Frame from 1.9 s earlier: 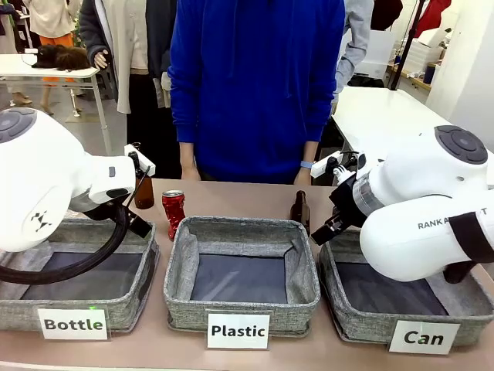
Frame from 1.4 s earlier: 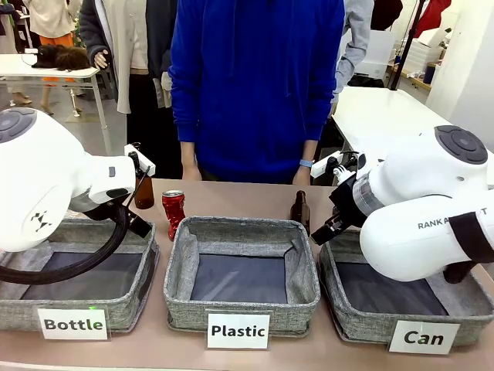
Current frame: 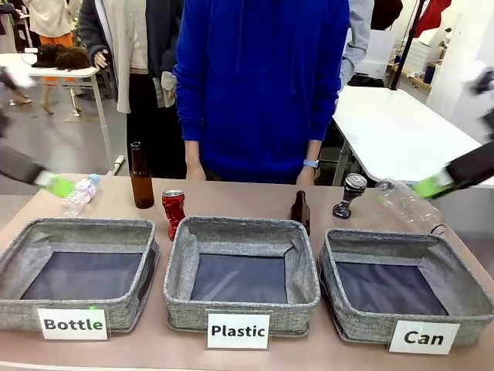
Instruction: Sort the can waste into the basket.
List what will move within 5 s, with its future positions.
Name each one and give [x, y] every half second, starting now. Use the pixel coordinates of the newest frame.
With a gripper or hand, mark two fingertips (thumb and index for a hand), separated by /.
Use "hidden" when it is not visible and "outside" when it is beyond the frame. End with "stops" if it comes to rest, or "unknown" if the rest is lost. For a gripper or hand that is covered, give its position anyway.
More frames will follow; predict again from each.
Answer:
small plastic bottle with pink label: [80, 196] [80, 196] [80, 196] [80, 196] [85, 185] [110, 132] [166, 104] [218, 190] [225, 234] [235, 251] [245, 268]
hand on the left: [205, 183]/[198, 192] [203, 181]/[197, 191] [188, 170]/[180, 177] [126, 143]/[107, 144] [98, 191]/[63, 191] [119, 130]/[84, 134] [182, 114]/[157, 121] [219, 182]/[191, 214] [222, 209]/[191, 242] [211, 195]/[189, 218] [200, 182]/[188, 195]
hand on the right: [297, 186]/[303, 196] [296, 186]/[302, 196] [295, 186]/[301, 196] [293, 187]/[299, 196] [293, 186]/[299, 195] [292, 187]/[298, 196] [292, 188]/[298, 197] [294, 187]/[300, 196] [293, 185]/[299, 195] [286, 186]/[292, 195] [278, 186]/[284, 195]
robot's left gripper: [74, 184]/[69, 179] outside outside outside outside stops
robot's right gripper: [435, 176]/[425, 171] outside outside outside outside [479, 174]/[472, 179] [430, 173]/[427, 193] [432, 173]/[429, 193] [407, 166]/[403, 187] [381, 176]/[381, 195] [368, 178]/[367, 197]

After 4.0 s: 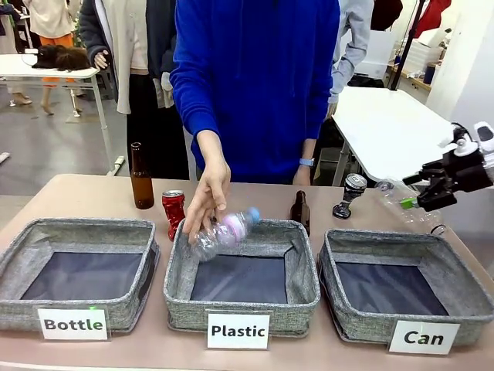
small plastic bottle with pink label: [225, 234] [235, 251] [245, 268] [254, 275] [260, 275] stops
crushed black can: [350, 196] [350, 196] [350, 196] [350, 196] [350, 196] [350, 196] [350, 196] [380, 181] [410, 166] [450, 199] [442, 232]
brown glass bottle: [300, 216] [300, 216] [300, 216] [300, 216] [300, 216] [300, 216] [300, 216] [300, 216] [300, 216] [301, 216] [284, 176]
hand on the left: [222, 209]/[191, 242] [211, 195]/[189, 218] [200, 182]/[188, 195] [185, 180]/[177, 188] [170, 184]/[164, 192] [171, 184]/[164, 192] [171, 184]/[165, 192] [181, 183]/[174, 192] [191, 182]/[184, 192] [194, 182]/[187, 192] [199, 181]/[192, 191]
hand on the right: [293, 185]/[299, 195] [286, 186]/[292, 195] [278, 186]/[284, 195] [274, 185]/[280, 195] [273, 184]/[280, 193] [274, 184]/[281, 193] [275, 184]/[282, 193] [280, 192]/[293, 201] [285, 199]/[303, 209] [288, 214]/[306, 222] [287, 168]/[295, 192]
robot's right gripper: [407, 166]/[403, 187] [381, 176]/[381, 195] [368, 178]/[367, 197] [355, 175]/[354, 191] [348, 176]/[350, 190] [342, 176]/[343, 185] [340, 179]/[341, 182] [349, 173]/[349, 174] [393, 156]/[393, 156] [438, 198]/[438, 198] [429, 237]/[429, 237]

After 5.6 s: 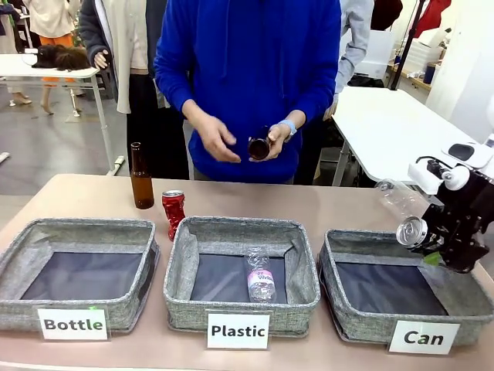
crushed black can: [435, 244] [406, 294] [408, 296] [409, 298] [411, 300] [413, 301] [415, 303] [416, 305] stops
brown glass bottle: [260, 145] [247, 137] [224, 157] [201, 178] [178, 198] [155, 219] [132, 239] [109, 260] [91, 276] stops
hand on the left: [235, 142]/[239, 161] [256, 124]/[259, 156] [244, 132]/[245, 161] [231, 141]/[231, 167] [219, 149]/[217, 172] [206, 158]/[204, 177] [194, 166]/[190, 182] [181, 175]/[176, 188] [172, 182]/[166, 192] [177, 181]/[171, 191] [182, 181]/[175, 190]
hand on the right: [272, 138]/[259, 161] [262, 148]/[258, 155] [262, 153]/[260, 161] [263, 158]/[262, 167] [264, 164]/[265, 172] [265, 169]/[267, 178] [266, 174]/[269, 183] [266, 180]/[271, 189] [268, 184]/[274, 193] [271, 185]/[277, 194] [274, 185]/[280, 195]
robot's left gripper: outside outside outside outside outside outside outside outside/[3, 207] outside/[19, 198] stops
robot's right gripper: [425, 239]/[433, 250] [422, 231]/[441, 254] [423, 222]/[444, 247] [401, 173]/[414, 175] [409, 167]/[435, 150] [408, 171]/[432, 150] stops

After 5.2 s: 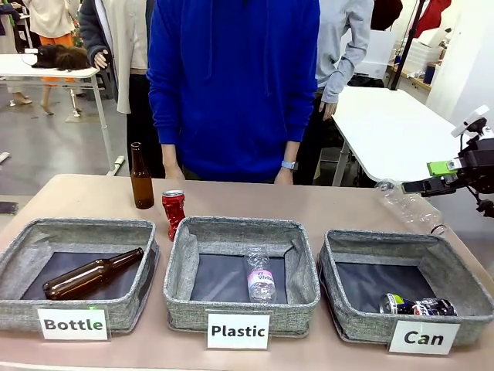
brown glass bottle: [141, 177] [141, 177] [141, 177] [146, 168] [104, 207] [63, 246] [59, 262] [61, 264] [63, 265] stops
hand on the left: [184, 181]/[177, 190] [157, 165]/[129, 169] [159, 186]/[128, 196] [165, 168]/[136, 178] [129, 200]/[100, 213] [94, 232]/[65, 248] [94, 248]/[70, 264] [125, 197]/[109, 203] [144, 184]/[131, 189] [159, 183]/[149, 190] [174, 183]/[166, 192]
hand on the right: [275, 185]/[281, 195] [284, 188]/[291, 197] [286, 189]/[293, 198] [286, 189]/[293, 198] [286, 188]/[293, 197] [287, 186]/[293, 196] [287, 186]/[293, 195] [283, 186]/[289, 195] [279, 186]/[286, 195] [276, 185]/[282, 195] [272, 185]/[278, 194]
robot's left gripper: [6, 168]/[27, 199] [95, 174]/[94, 170] [52, 158]/[70, 156] outside outside outside outside outside outside outside [79, 148]/[80, 144]

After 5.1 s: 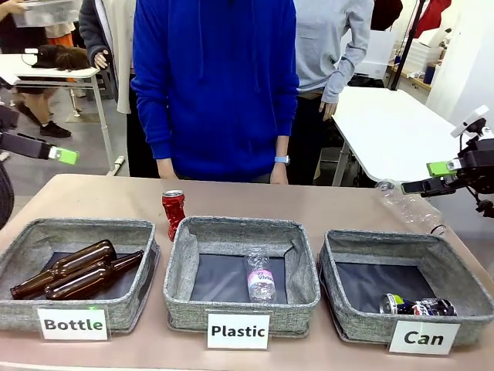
large clear plastic bottle: [410, 206] [410, 206] [410, 206] [410, 206] [410, 206] [410, 206] [400, 204] [352, 189] [282, 161] [262, 158] [255, 181]
hand on the left: [177, 183]/[170, 192] [176, 184]/[170, 193] [182, 183]/[175, 193] [197, 183]/[190, 192] [202, 184]/[195, 193] [201, 184]/[194, 193] [200, 183]/[194, 193] [201, 184]/[195, 193] [201, 183]/[194, 192] [198, 182]/[191, 191] [197, 181]/[191, 190]
hand on the right: [271, 185]/[277, 194] [274, 186]/[280, 195] [277, 186]/[283, 196] [282, 176]/[287, 184] [365, 179]/[384, 183] [393, 200]/[425, 200] [392, 209]/[430, 209] [352, 183]/[383, 198] [291, 145]/[301, 182] [272, 145]/[276, 184] [266, 172]/[273, 212]
robot's left gripper: [78, 147]/[78, 143] [75, 141]/[73, 136] [139, 160]/[135, 150] [157, 184]/[154, 169] [163, 197]/[162, 181] [160, 204]/[163, 188] [162, 202]/[165, 186] [165, 208]/[169, 191] [170, 210]/[175, 194] [181, 210]/[183, 193] [183, 210]/[186, 194]
robot's right gripper: [407, 172]/[432, 151] [407, 172]/[432, 151] [407, 172]/[432, 151] [407, 172]/[432, 151] [407, 172]/[432, 151] outside outside outside stops

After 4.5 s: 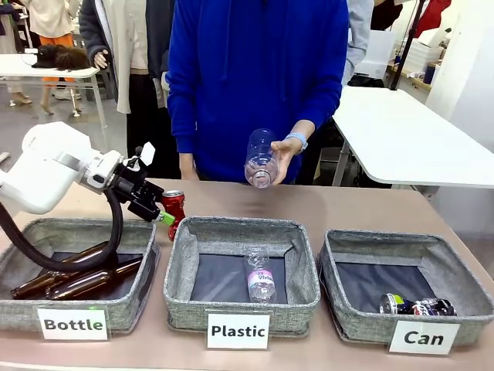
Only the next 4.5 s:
small plastic bottle with pink label: [260, 275] [260, 275] [260, 275] [268, 275] [274, 275] stops
crushed red can: [174, 215] [174, 215] [174, 215] [176, 211] [134, 174] [94, 165] [63, 179] [52, 190] [217, 201] [341, 226]
large clear plastic bottle: [262, 158] [255, 181] [249, 223] [244, 265] [243, 274] stops
hand on the left: [198, 182]/[191, 191] [197, 181]/[191, 190] [197, 180]/[191, 190] [197, 180]/[191, 189] [197, 181]/[190, 190] [190, 182]/[184, 191] [180, 183]/[173, 192] [171, 183]/[164, 192] stops
hand on the right: [272, 145]/[276, 184] [266, 172]/[273, 212] [262, 211]/[284, 248] [262, 223]/[290, 255] [270, 183]/[271, 199] [273, 169]/[265, 177] [271, 178]/[271, 187] [269, 185]/[276, 195] [272, 187]/[278, 196] [274, 187]/[280, 196]
robot's left gripper: [181, 210]/[183, 193] [183, 210]/[186, 194] [186, 205]/[187, 193] [189, 199]/[190, 194] [162, 154]/[162, 149] [48, 165]/[54, 160] [29, 189]/[38, 182] [70, 189]/[81, 180] [245, 198]/[255, 190] [381, 232]/[388, 223]

